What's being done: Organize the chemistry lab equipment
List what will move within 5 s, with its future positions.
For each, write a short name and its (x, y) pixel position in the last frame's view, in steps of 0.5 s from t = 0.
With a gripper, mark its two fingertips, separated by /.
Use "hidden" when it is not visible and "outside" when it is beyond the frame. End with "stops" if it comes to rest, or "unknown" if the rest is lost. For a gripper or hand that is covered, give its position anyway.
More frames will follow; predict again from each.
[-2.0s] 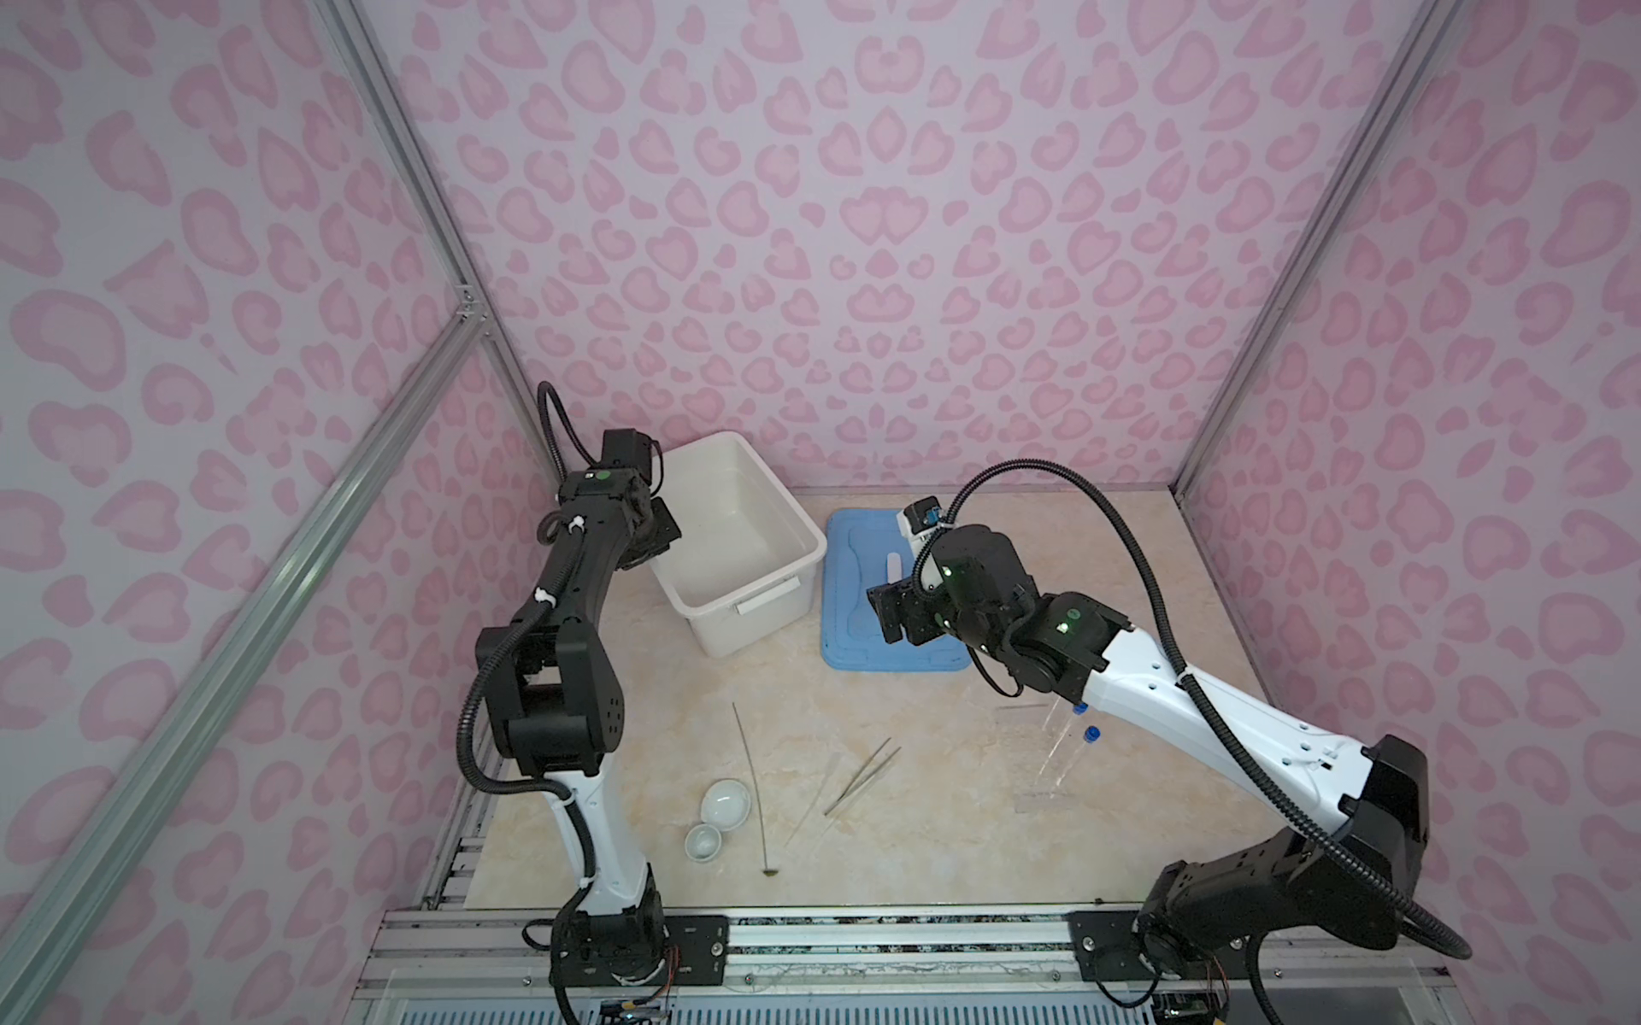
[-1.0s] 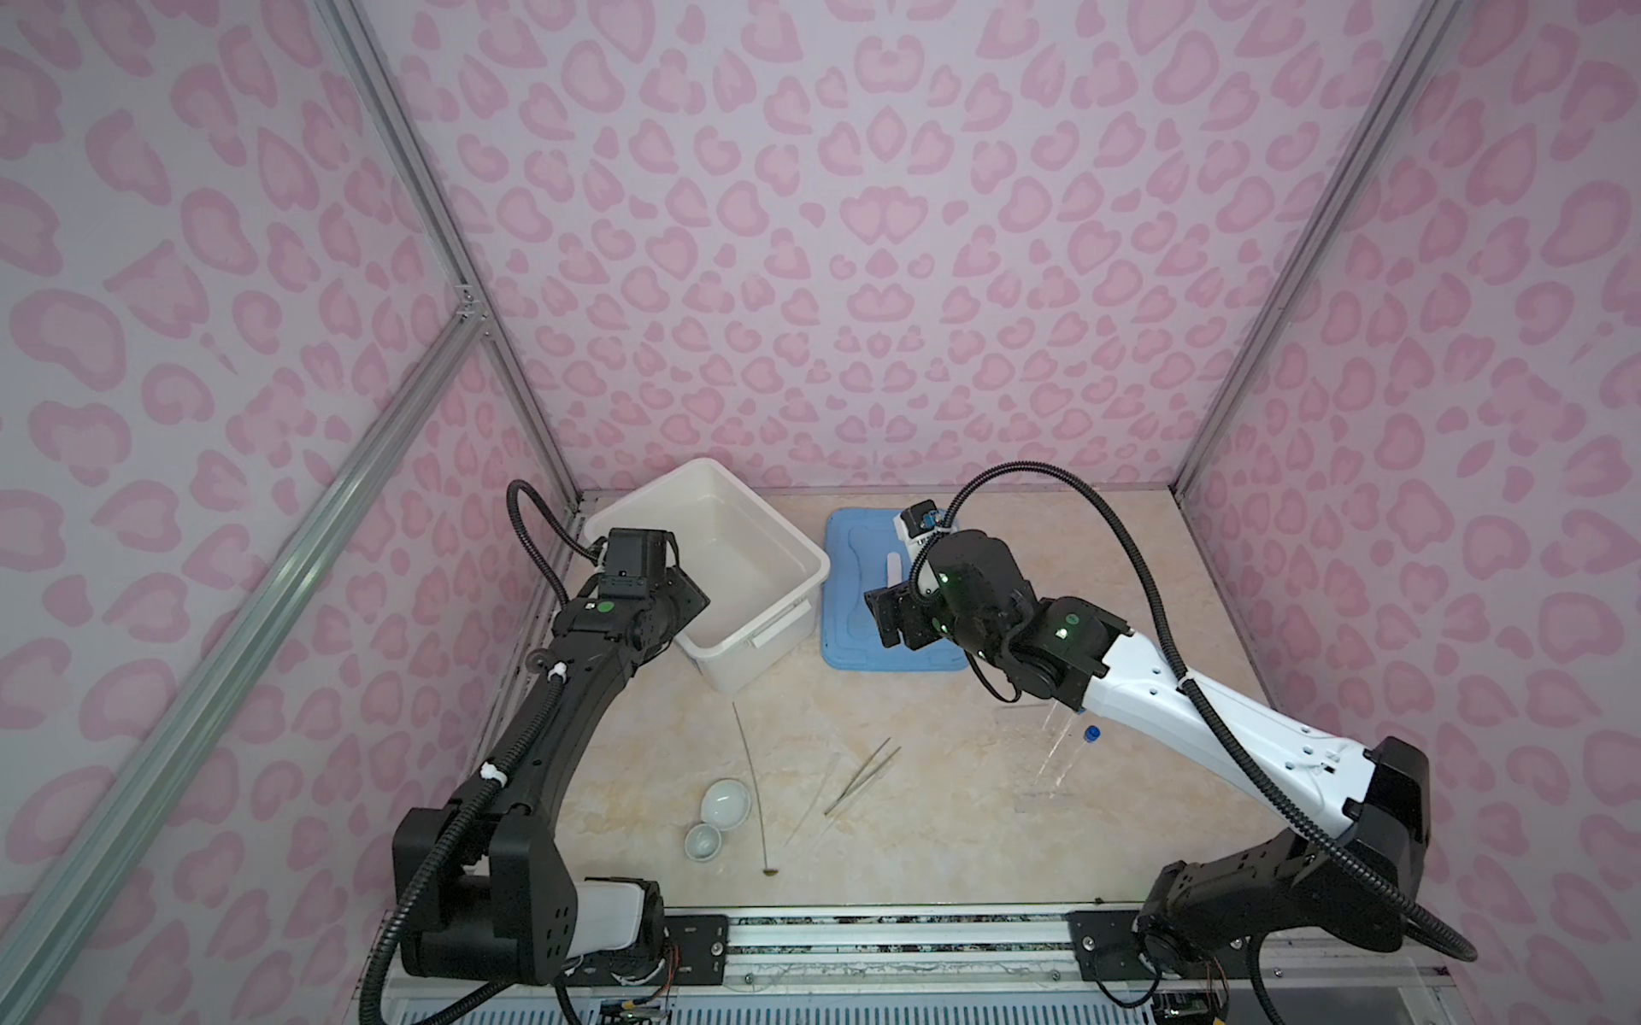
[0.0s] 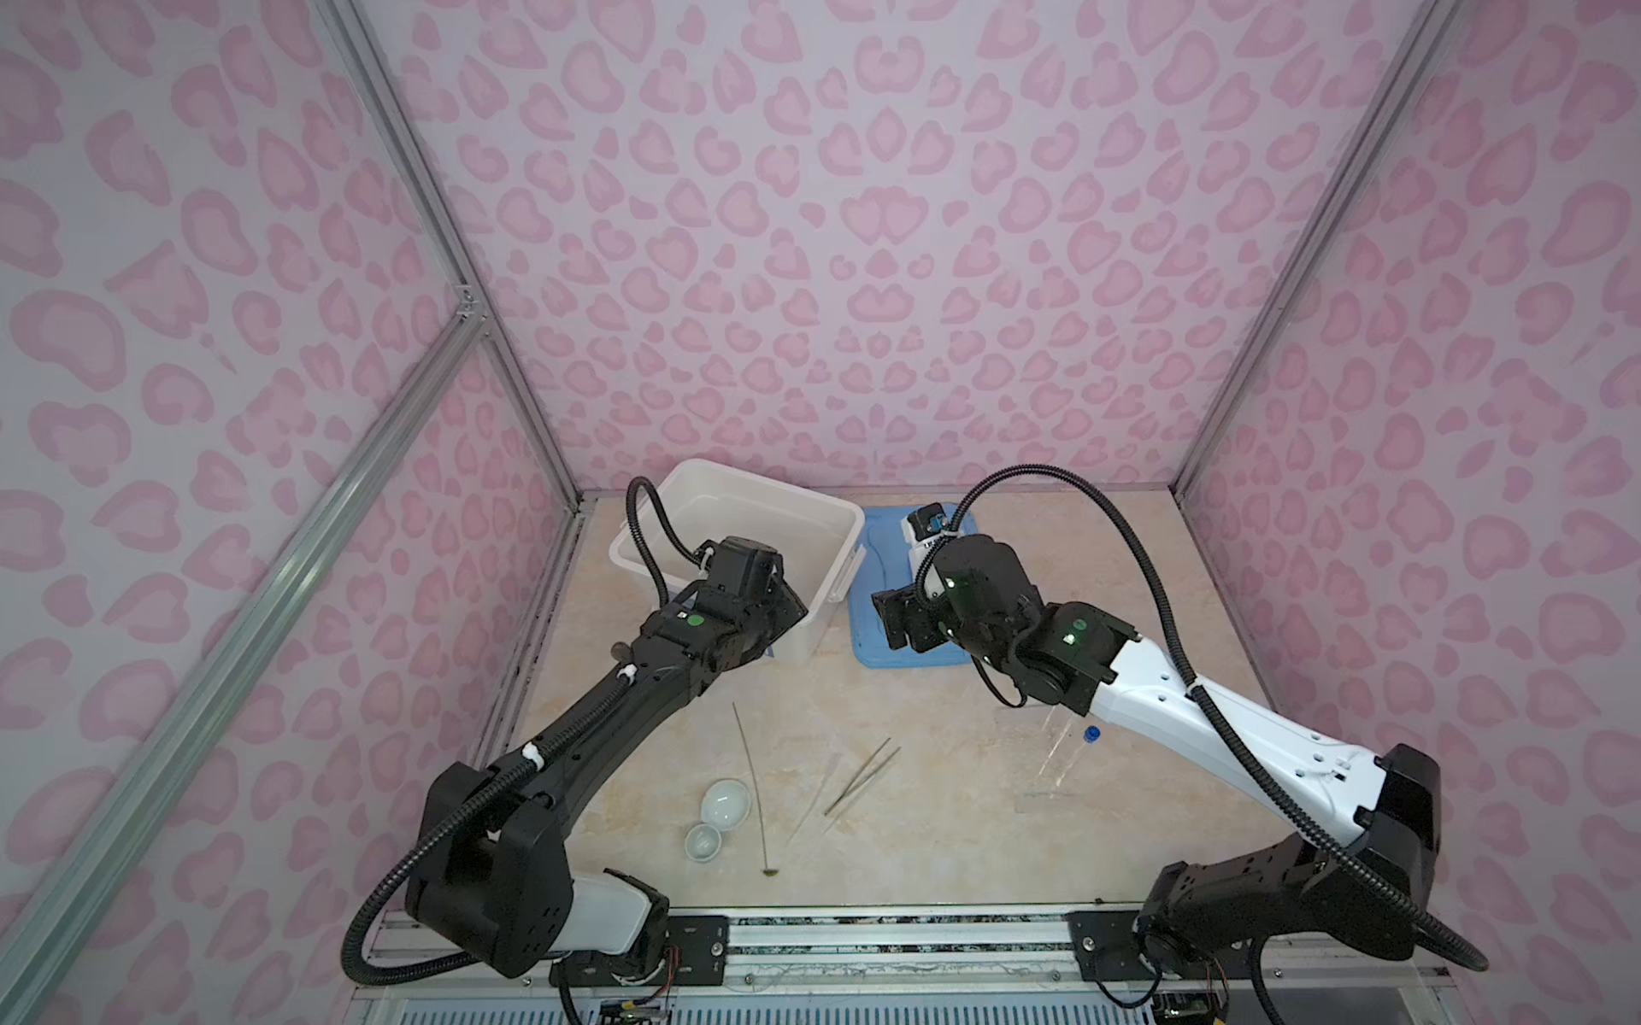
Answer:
robot's left gripper: (768, 622)/(798, 597) (827, 597)/(857, 575) (796, 565)/(844, 549) (636, 527)/(689, 505) (626, 543)/(655, 533) (638, 589)/(653, 582) (626, 593)/(666, 576) (626, 566)/(697, 543) (677, 697)/(747, 687) (687, 790)/(759, 778) (693, 804)/(756, 789)
robot's right gripper: (875, 598)/(938, 572) (891, 596)/(955, 572) (911, 585)/(978, 566) (891, 579)/(956, 559) (884, 583)/(948, 562) (870, 589)/(932, 566) (859, 594)/(921, 570) (879, 606)/(944, 578) (876, 670)/(935, 629) (845, 735)/(895, 684) (837, 752)/(884, 700)

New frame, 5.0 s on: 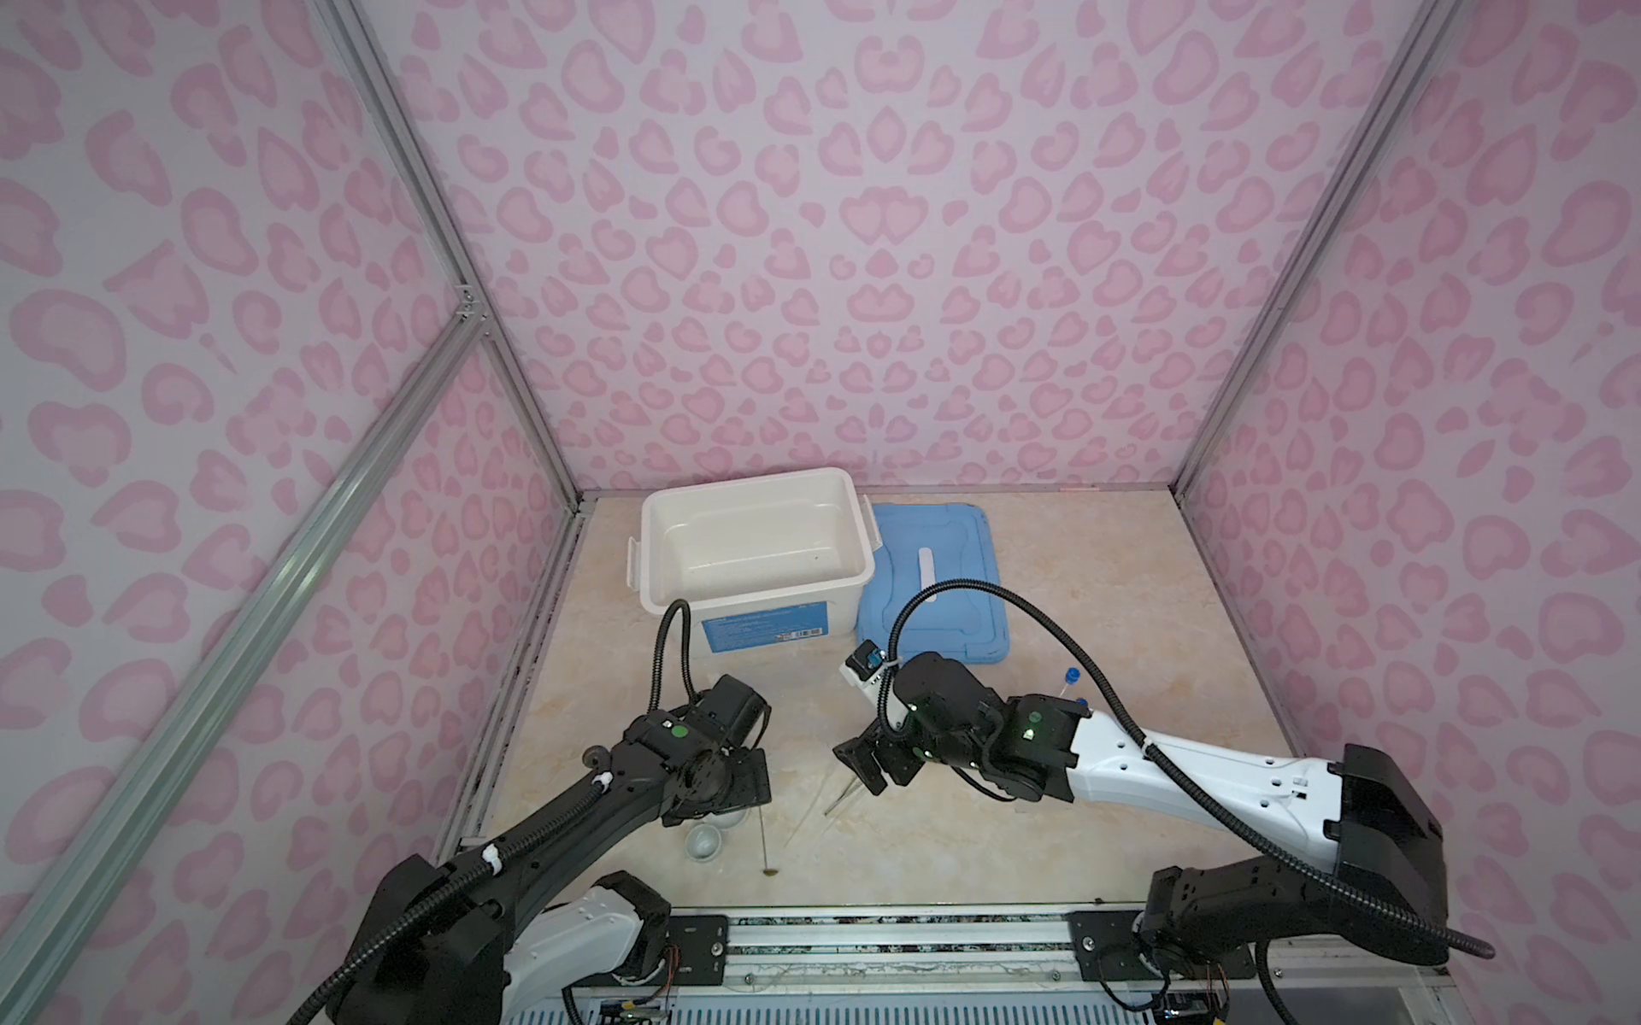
robot's left gripper: (693, 804)/(756, 789) (695, 809)/(750, 797) (697, 810)/(749, 801) (700, 807)/(752, 798) (703, 808)/(752, 800) (706, 798)/(752, 790) (710, 766)/(755, 760) (684, 626)/(734, 618) (672, 551)/(717, 545) (678, 578)/(716, 573) (684, 603)/(720, 599)
robot's right gripper: (837, 752)/(884, 700) (842, 753)/(890, 702) (842, 750)/(891, 699) (844, 752)/(892, 701) (846, 754)/(894, 704) (844, 754)/(892, 703) (853, 735)/(903, 688) (843, 637)/(898, 601) (816, 553)/(873, 536) (794, 556)/(849, 535) (772, 579)/(824, 551)

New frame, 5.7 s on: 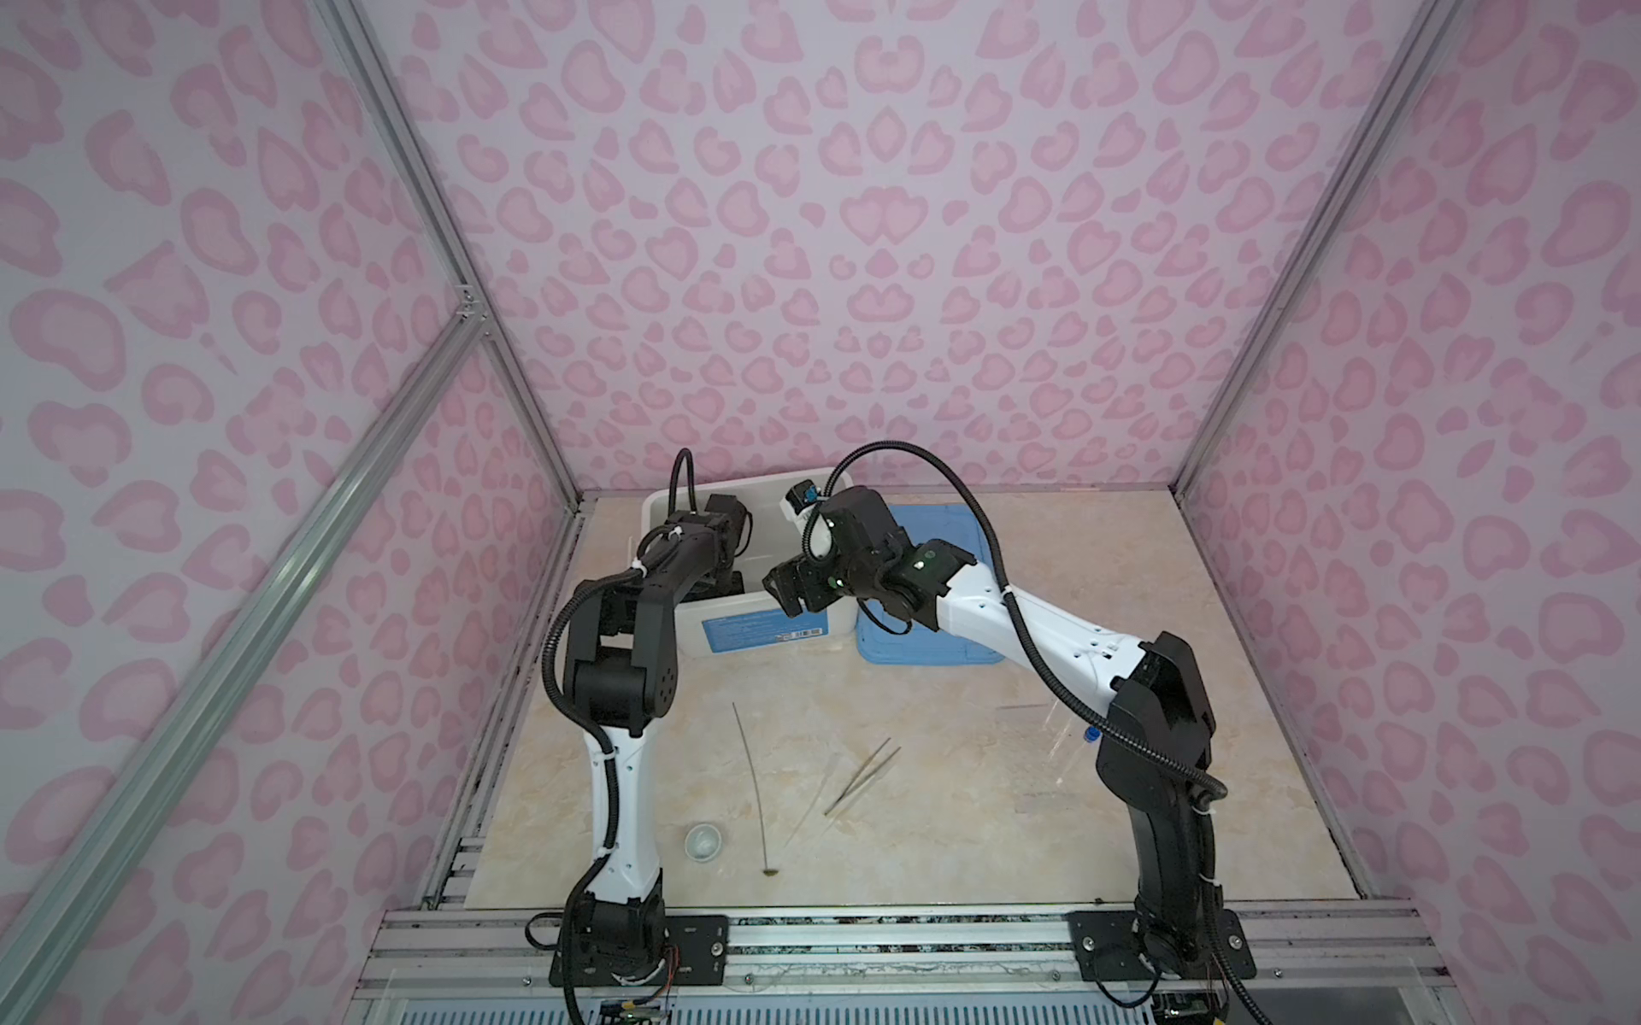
robot's left gripper: (692, 622)/(726, 618) (691, 622)/(731, 617) (676, 578)/(737, 568) (691, 549)/(758, 534) (708, 651)/(776, 643) (726, 733)/(782, 727) (735, 780)/(778, 772) (736, 789)/(767, 783) (741, 783)/(761, 778) (754, 766)/(756, 766) (757, 767)/(759, 767)
robot's right gripper: (765, 584)/(816, 555) (768, 588)/(818, 560) (774, 566)/(830, 537) (796, 565)/(857, 532) (827, 662)/(888, 619) (836, 721)/(894, 676) (840, 751)/(898, 711) stops

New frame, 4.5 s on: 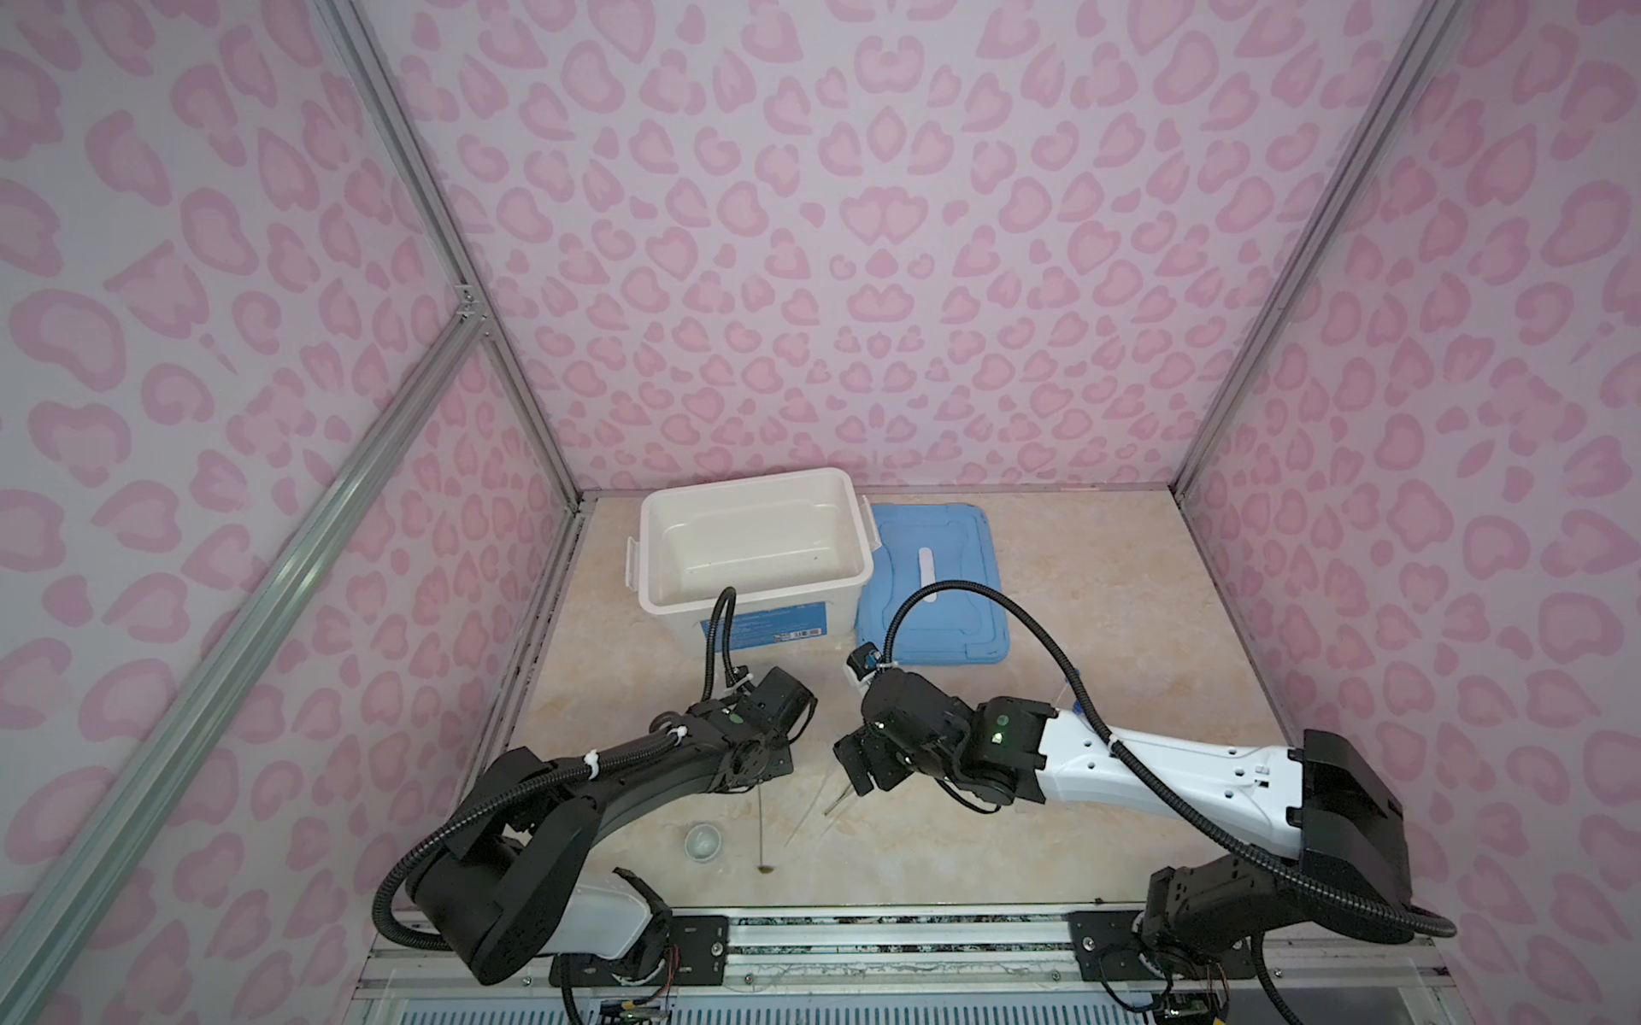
long thin metal spoon: (759, 787) (762, 785) (762, 775) (760, 739) (748, 611) (755, 524) hidden hidden hidden hidden hidden
robot's left gripper: (754, 766)/(756, 766) (757, 767)/(759, 767) (760, 745)/(762, 745) (766, 698)/(769, 698) (770, 577)/(771, 578) (771, 496)/(772, 497) (779, 531)/(780, 533) (788, 556)/(789, 557) (792, 573)/(793, 574) (794, 577)/(794, 578) (796, 598)/(797, 599)
robot's right gripper: (837, 751)/(895, 713) (837, 752)/(894, 713) (838, 748)/(896, 710) (868, 703)/(929, 673) (903, 628)/(965, 609) (882, 545)/(936, 531) (866, 524)/(916, 507) (841, 545)/(887, 522) (838, 555)/(882, 532) stops

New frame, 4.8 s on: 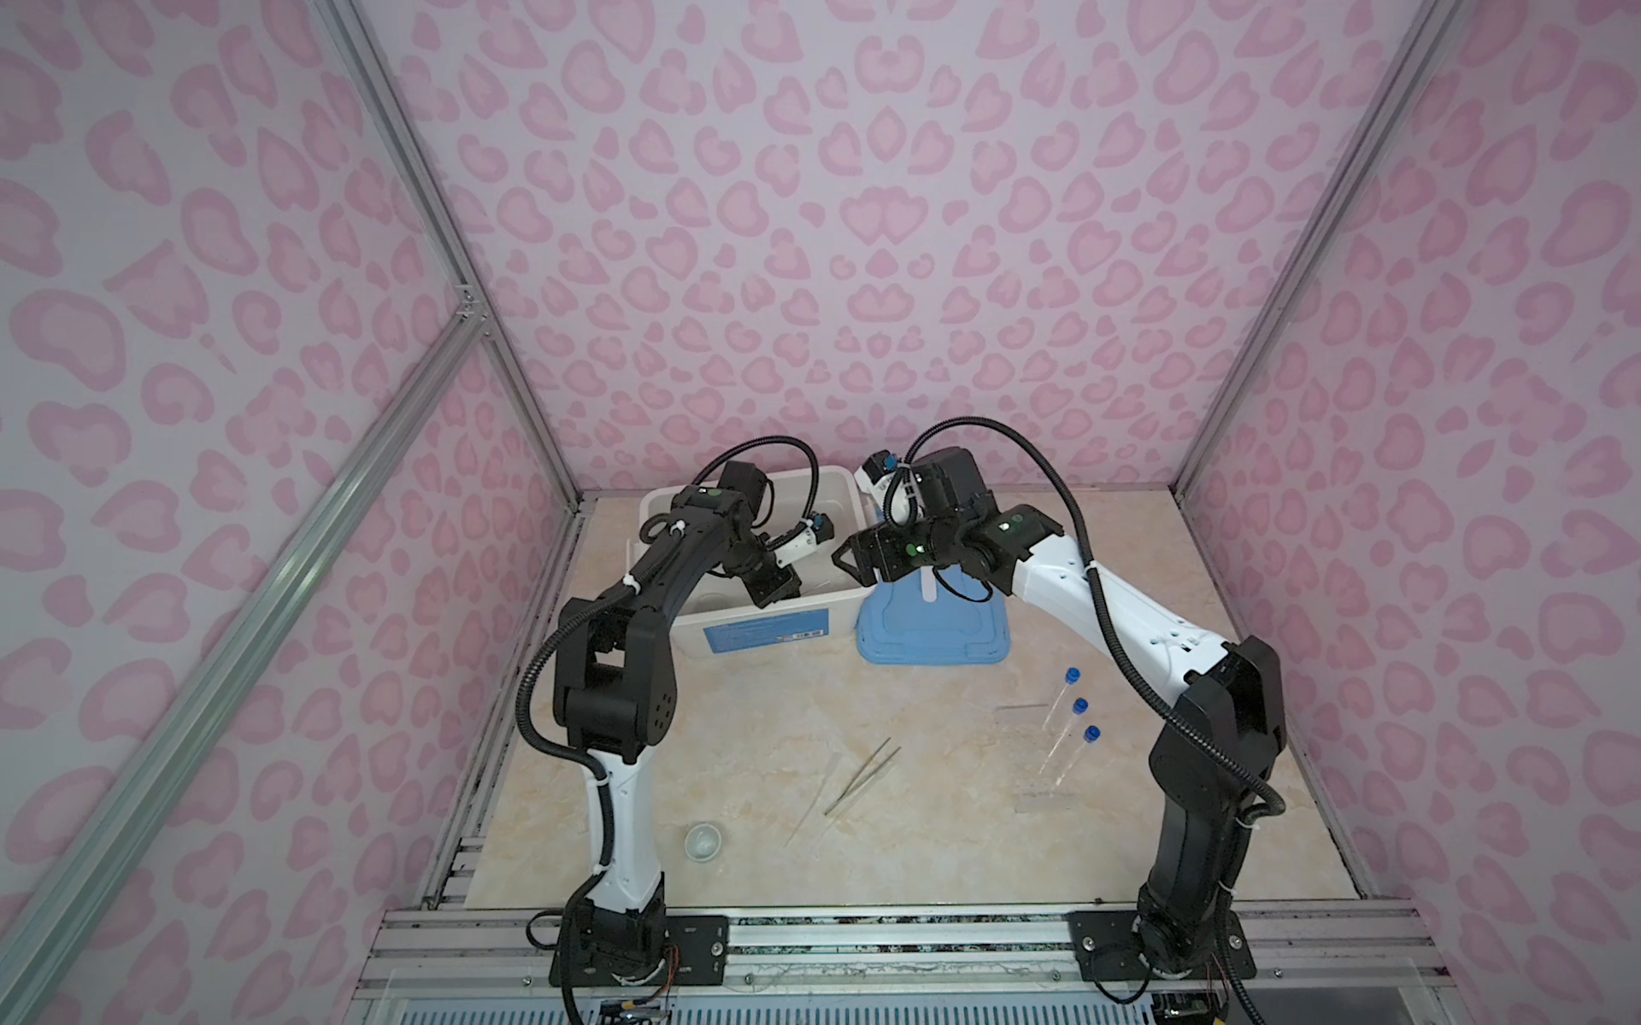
robot's left gripper: (796, 597)/(796, 598) (794, 595)/(798, 601) (788, 580)/(797, 593) (788, 586)/(797, 600) (774, 547)/(799, 577) (729, 531)/(797, 543) (725, 688)/(797, 698) (721, 756)/(789, 765) (715, 785)/(783, 791) (672, 813)/(747, 804) (673, 842)/(742, 822)
robot's right gripper: (834, 559)/(877, 538) (834, 561)/(877, 540) (837, 562)/(881, 542) (848, 558)/(893, 538) (854, 555)/(903, 532) (863, 573)/(918, 538) (833, 642)/(888, 593) (812, 679)/(863, 627) (834, 684)/(885, 630) (838, 691)/(886, 637) (853, 696)/(897, 643)

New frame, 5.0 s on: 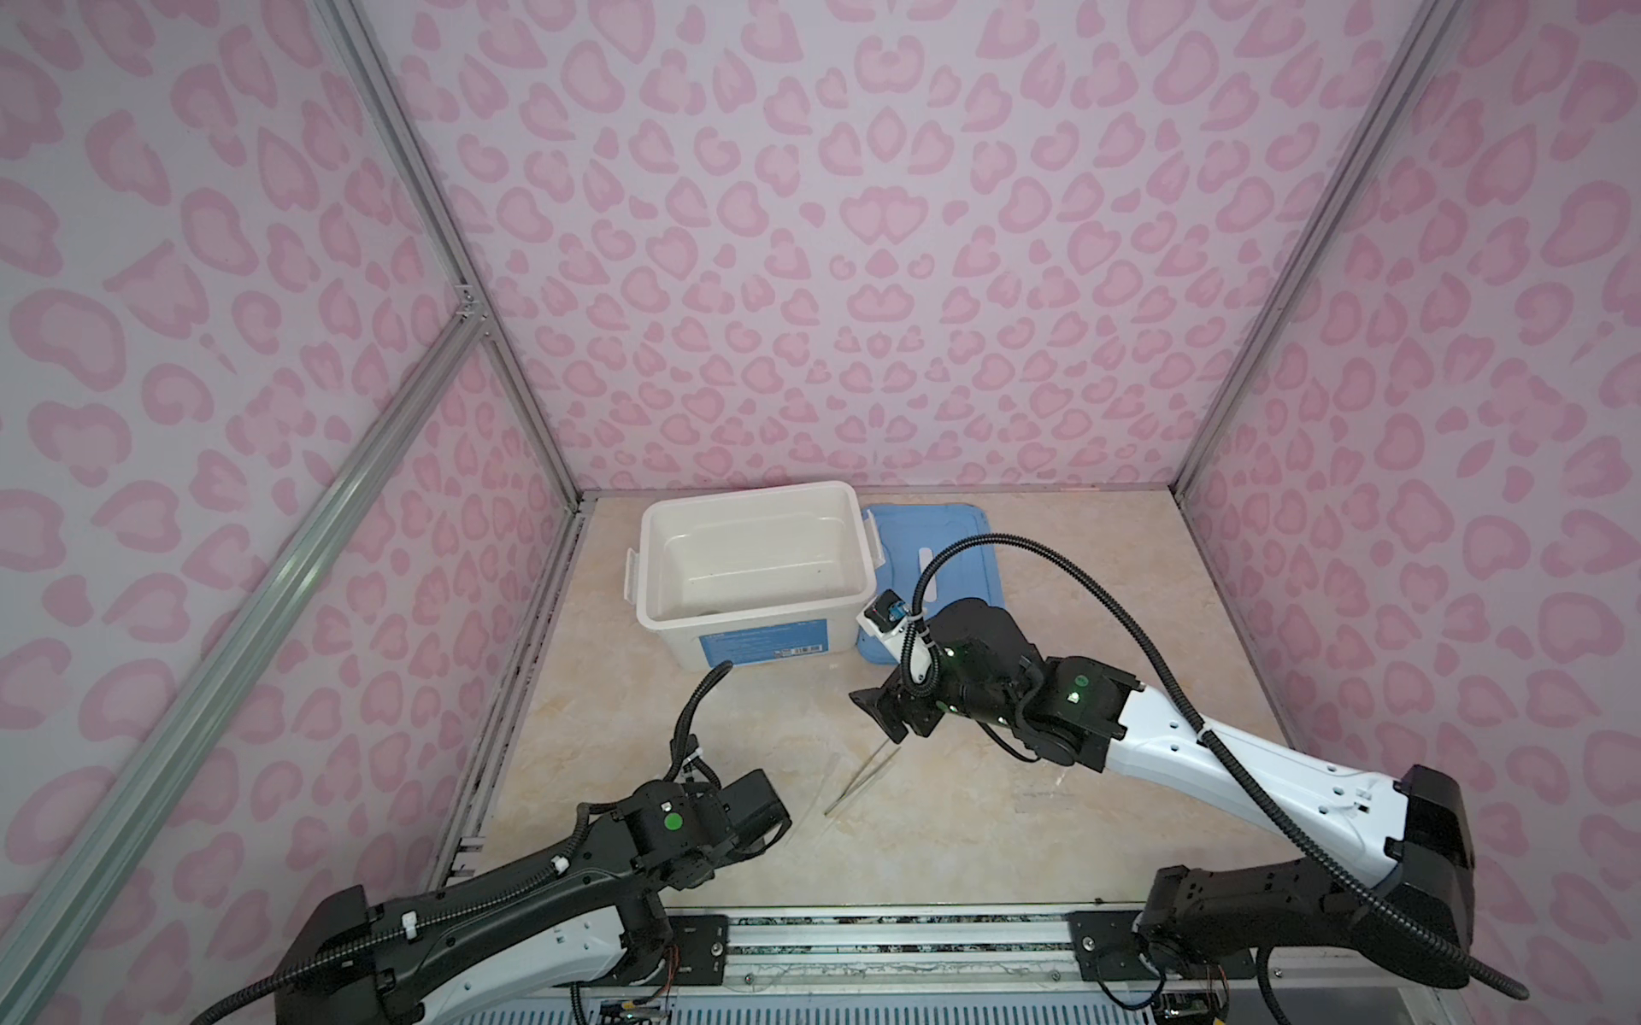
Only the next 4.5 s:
robot's left gripper: (673, 842)/(742, 822) (689, 847)/(737, 833) (698, 845)/(733, 837) (707, 827)/(741, 819) (702, 703)/(738, 695) (676, 561)/(711, 553) (684, 521)/(714, 515) (703, 548)/(731, 544) (714, 560)/(741, 556) (719, 560)/(746, 557)
robot's right gripper: (853, 696)/(897, 643) (846, 716)/(888, 658) (845, 721)/(887, 662) (842, 724)/(885, 666) (831, 663)/(882, 616) (829, 576)/(885, 542) (799, 547)/(851, 519) (789, 542)/(839, 515) (787, 549)/(836, 522) (782, 558)/(830, 531)

